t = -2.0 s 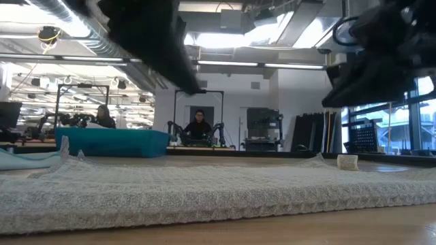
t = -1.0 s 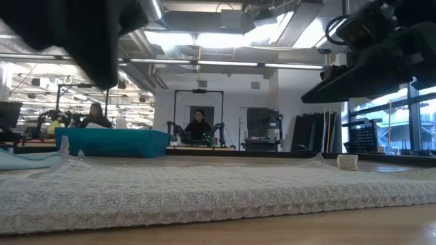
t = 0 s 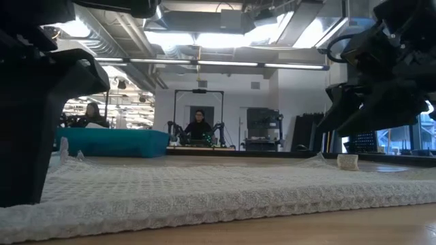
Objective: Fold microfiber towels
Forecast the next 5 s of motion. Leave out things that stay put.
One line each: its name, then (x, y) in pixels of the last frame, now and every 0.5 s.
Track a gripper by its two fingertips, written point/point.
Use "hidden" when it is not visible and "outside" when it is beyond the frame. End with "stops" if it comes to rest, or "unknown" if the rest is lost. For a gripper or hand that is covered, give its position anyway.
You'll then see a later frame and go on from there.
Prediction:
white waffle towel: (217, 189) (216, 189) (216, 190) (218, 185) (223, 172) (229, 159) (230, 156) (229, 156) (232, 156) (236, 156) (239, 152)
robot's left gripper: (1, 219)/outside (20, 223)/outside (12, 226)/outside outside (162, 85)/(162, 85) (191, 97)/(191, 97) (197, 94)/(197, 94) (190, 93)/(190, 93) (191, 80)/(191, 80) (189, 77)/(189, 77) (197, 80)/(197, 80)
robot's right gripper: (339, 136)/(318, 132) (341, 137)/(320, 134) (341, 137)/(320, 133) (352, 95)/(320, 103) (367, 57)/(327, 76) (294, 27)/(266, 57) (232, 56)/(226, 82) (198, 77)/(201, 102) (199, 71)/(201, 91) (206, 85)/(206, 98) (232, 92)/(220, 109)

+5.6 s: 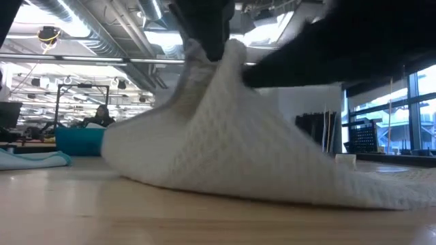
white waffle towel: (244, 148) (243, 148) (241, 148) (237, 145) (236, 143) (242, 137) (290, 140) (364, 157) (384, 166) (393, 169) (399, 174)
robot's left gripper: (216, 58)/(216, 58) (208, 64)/(208, 64) (220, 62)/(220, 61) (217, 60)/(217, 59) outside outside (149, 3)/(149, 2) (160, 32)/(161, 32) (165, 40)/(166, 40) (166, 41)/(168, 41) (170, 38)/(171, 38)
robot's right gripper: (245, 77)/(243, 81) (237, 32)/(241, 63) (213, 69)/(225, 88) (222, 91)/(222, 91) (223, 97)/(223, 97) (211, 54)/(212, 54) (288, 91)/(288, 91) (370, 114)/(370, 113) (432, 156)/(432, 155) outside outside

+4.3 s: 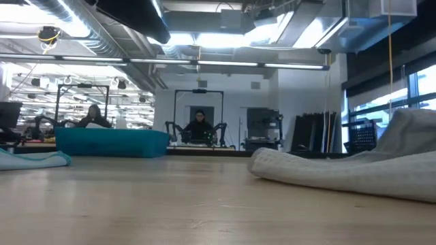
white waffle towel: (392, 167) (395, 174) (405, 174) (405, 174) (405, 174) (405, 175) (409, 176) (413, 178) (414, 178) (414, 178) (417, 179)
robot's left gripper: (166, 41)/(167, 41) (170, 38)/(171, 38) (172, 40)/(173, 40) (174, 40)/(176, 40) (301, 33)/(303, 32) (370, 97)/(372, 97) (356, 140)/(358, 141) (407, 94)/(409, 95) (402, 101)/(403, 106) (400, 113)/(393, 131) (381, 135)/(373, 150)

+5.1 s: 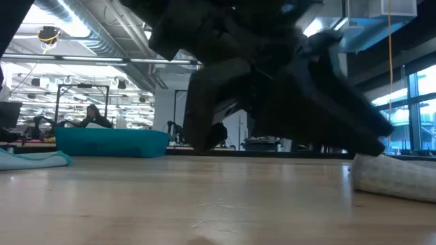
white waffle towel: (418, 180) (400, 171) (388, 161) (388, 149) (384, 130) (325, 118) (252, 108) (160, 110) (127, 102) (123, 91) (124, 85)
robot's left gripper: (388, 131)/(379, 147) (406, 111)/(396, 135) (373, 151)/(363, 173) (351, 159)/(344, 178) (334, 162)/(329, 178) (286, 138)/(286, 138) (208, 88)/(208, 88) (131, 78)/(131, 78) (100, 67)/(100, 67) (99, 72)/(99, 72) (104, 66)/(104, 66)
robot's right gripper: outside outside outside outside outside (424, 45)/(422, 44) (310, 49)/(309, 47) (218, 87)/(217, 86) (157, 60)/(157, 59) (157, 56)/(157, 56) (155, 70)/(155, 69)

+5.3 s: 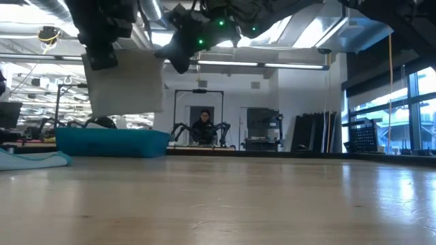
white waffle towel: (125, 82) (122, 101) (123, 112) (124, 116) (125, 119) (127, 123) (128, 125) stops
robot's left gripper: (104, 63)/(104, 63) (99, 100)/(99, 100) (103, 97)/(103, 98) (92, 98)/(93, 100) (87, 101)/(88, 103) (85, 98)/(86, 100) (114, 96)/(115, 98) (157, 96)/(157, 97) (168, 130)/(168, 132) (147, 121)/(147, 122) (155, 133)/(154, 134)
robot's right gripper: (158, 56)/(159, 55) (161, 90)/(161, 89) (163, 85)/(164, 84) (162, 90)/(163, 90) (161, 90)/(161, 89) (166, 92)/(169, 84) (178, 88)/(180, 79) (207, 73)/(205, 75) (223, 82)/(219, 85) stops

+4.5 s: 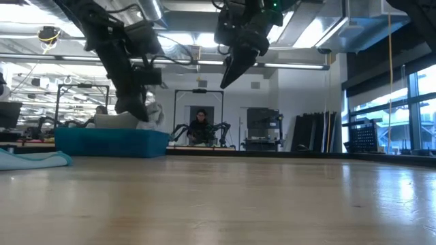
robot's left gripper: (147, 121)/(147, 122) (155, 133)/(154, 134) (147, 119)/(146, 120) (134, 114)/(134, 116) (133, 112)/(134, 114) (159, 125)/(160, 127) (159, 139)/(159, 141) (157, 108)/(158, 110) (170, 117)/(170, 118) (165, 139)/(165, 140) (159, 112)/(159, 114)
robot's right gripper: (226, 84)/(222, 87) (225, 81)/(221, 86) (224, 79)/(220, 84) (224, 77)/(219, 83) (225, 77)/(220, 83) (224, 71)/(218, 79) (224, 72)/(218, 79) (230, 81)/(222, 89) (222, 73)/(213, 82) (226, 68)/(215, 78) (228, 69)/(217, 79)

